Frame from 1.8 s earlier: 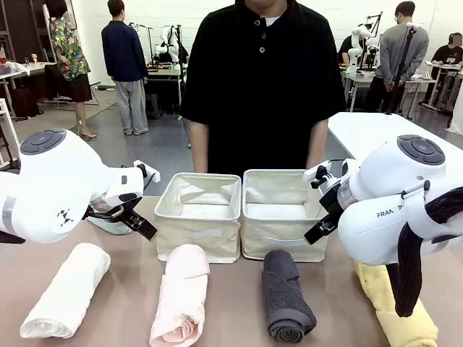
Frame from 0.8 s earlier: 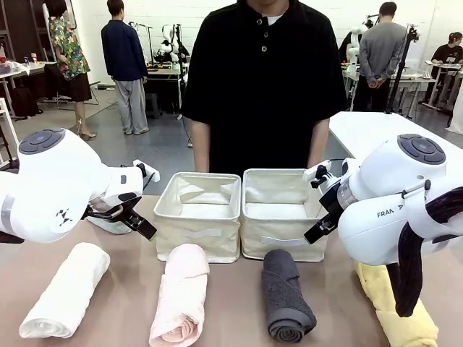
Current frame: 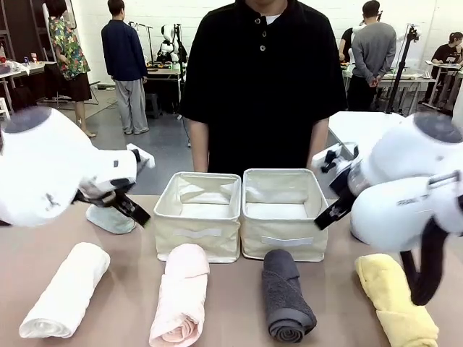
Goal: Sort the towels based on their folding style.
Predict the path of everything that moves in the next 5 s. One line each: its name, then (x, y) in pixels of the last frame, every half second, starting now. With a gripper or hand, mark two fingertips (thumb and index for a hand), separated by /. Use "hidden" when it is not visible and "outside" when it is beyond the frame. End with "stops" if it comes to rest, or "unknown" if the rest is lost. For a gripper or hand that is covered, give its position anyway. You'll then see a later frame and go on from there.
white rolled towel: (67, 291) (67, 291) (67, 291) (67, 291) (67, 291) (67, 291) (67, 291) (67, 291) (66, 292) (141, 201) (194, 186)
hand on the left: outside outside outside outside outside outside (197, 175)/(190, 185) (131, 241)/(88, 252) (90, 294)/(34, 302) (152, 190)/(108, 210) (188, 164)/(157, 183)
robot's left gripper: (145, 221)/(122, 204) (91, 119)/(58, 93) (92, 127)/(61, 101) (28, 95)/(29, 96) outside outside stops
robot's right gripper: (347, 207)/(321, 223) (439, 106)/(396, 130) (437, 114)/(395, 137) outside outside outside outside stops

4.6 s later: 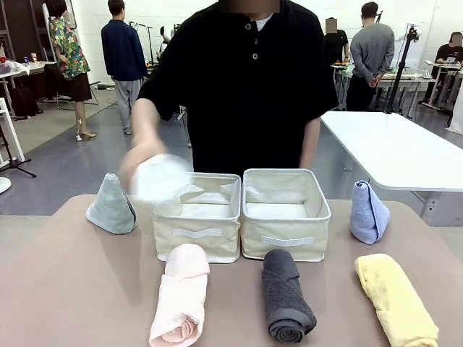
white rolled towel: (160, 179) (202, 187) (245, 196) (279, 203) stops
dark gray rolled towel: (287, 296) (287, 296) (287, 296) (287, 296) (287, 296) (287, 296) (287, 296) (287, 296) (291, 287) (285, 203) (282, 193)
mint green triangular towel: (111, 207) (111, 207) (111, 207) (111, 207) (111, 207) (111, 207) (111, 207) (111, 207) (111, 207) (111, 207) (102, 184)
hand on the left: (168, 163)/(126, 187) (193, 164)/(165, 182) (219, 165)/(204, 177) (224, 173)/(219, 185) outside outside outside outside outside outside outside
hand on the right: outside outside outside outside outside outside (272, 147)/(269, 154) (267, 238)/(304, 264) (268, 275)/(319, 298) (282, 192)/(285, 206) outside
robot's left gripper: outside outside (23, 121)/(45, 100) (81, 139)/(94, 118) (82, 140)/(96, 118) (88, 161)/(106, 143) (104, 182)/(121, 167) (99, 189)/(117, 177) (106, 188)/(111, 186) (105, 189)/(111, 185) (104, 174)/(106, 172)

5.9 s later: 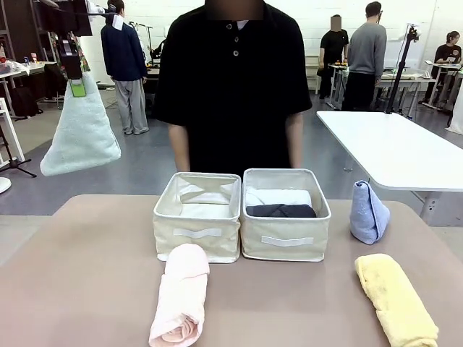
pink rolled towel: (182, 296) (182, 296) (182, 296) (182, 296) (182, 296) (219, 260) (266, 214) (284, 202) (282, 213) (280, 221) (280, 221)
mint green triangular towel: (81, 132) (99, 121) (161, 145) (106, 121) (53, 105) (47, 109) (51, 115) (77, 127) (119, 142) (156, 155) (173, 163)
hand on the left: outside outside (239, 163)/(240, 173) (243, 207)/(236, 222) (218, 264)/(182, 286) (237, 242)/(218, 260) (269, 200)/(280, 212) (274, 176)/(292, 183) (262, 163)/(272, 168) (252, 153)/(256, 155) outside
robot's left gripper: (81, 96)/(80, 94) (100, 83)/(99, 81) (169, 96)/(168, 95) (139, 99)/(139, 98) (38, 52)/(39, 51) (56, 74)/(57, 73) (57, 75)/(57, 73) (67, 76)/(67, 75) (148, 105)/(148, 104) (156, 111)/(155, 110) (178, 119)/(178, 117)

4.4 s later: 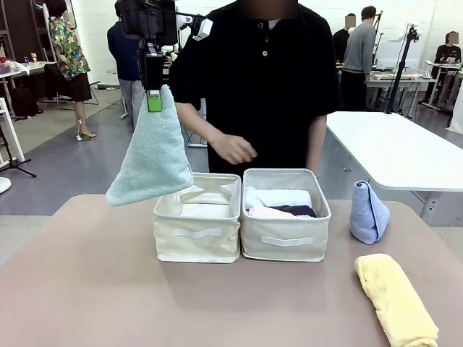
mint green triangular towel: (153, 154) (170, 161) (186, 168) (197, 177) (202, 187) (207, 197) (207, 209) (207, 215) stops
hand on the right: outside outside outside outside outside outside (298, 174)/(301, 187) (319, 146)/(315, 158) (358, 190)/(369, 208) (370, 255)/(407, 282) (360, 292)/(420, 330)
robot's left gripper: (156, 112)/(155, 111) (168, 116)/(167, 115) (202, 133)/(201, 131) (210, 146)/(209, 144) (213, 154)/(212, 152) (218, 168)/(217, 166) (221, 189)/(221, 187) (213, 202)/(213, 199) (212, 215)/(212, 202) (213, 214)/(213, 198) (214, 213)/(214, 195)

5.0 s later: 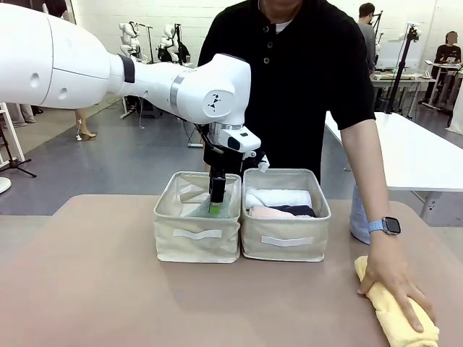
yellow rolled towel: (397, 304) (382, 254) (367, 204) (346, 177) (316, 185) (287, 192) (281, 195) stops
hand on the right: (360, 292)/(420, 330) (350, 245)/(397, 270) (340, 197)/(373, 210) (323, 171)/(346, 178) (297, 176)/(314, 189) (271, 181)/(283, 200) (266, 183)/(277, 200) (267, 183)/(278, 197) (268, 184)/(279, 195) outside outside
robot's left gripper: (214, 213)/(214, 195) (211, 198)/(211, 181) (132, 155)/(141, 141) (113, 163)/(122, 148) (109, 160)/(118, 145) (108, 150)/(119, 136) (38, 89)/(58, 76) outside/(3, 79) outside outside outside
robot's right gripper: outside outside outside outside outside outside outside outside outside outside (461, 141)/(444, 144)

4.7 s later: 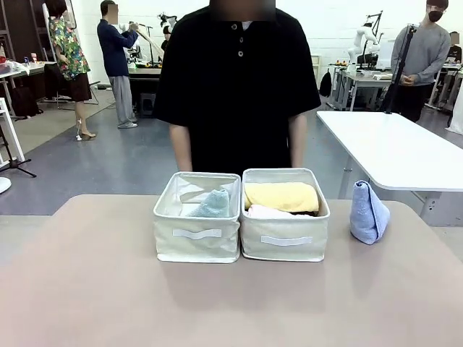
robot's right gripper: outside (445, 150)/(420, 150) (440, 151)/(413, 149) (439, 150)/(406, 148) (433, 149)/(395, 147) (433, 149)/(395, 147) (431, 150)/(391, 148) (436, 149)/(397, 147) (417, 152)/(370, 147) (392, 179)/(354, 175) (391, 178)/(353, 174)

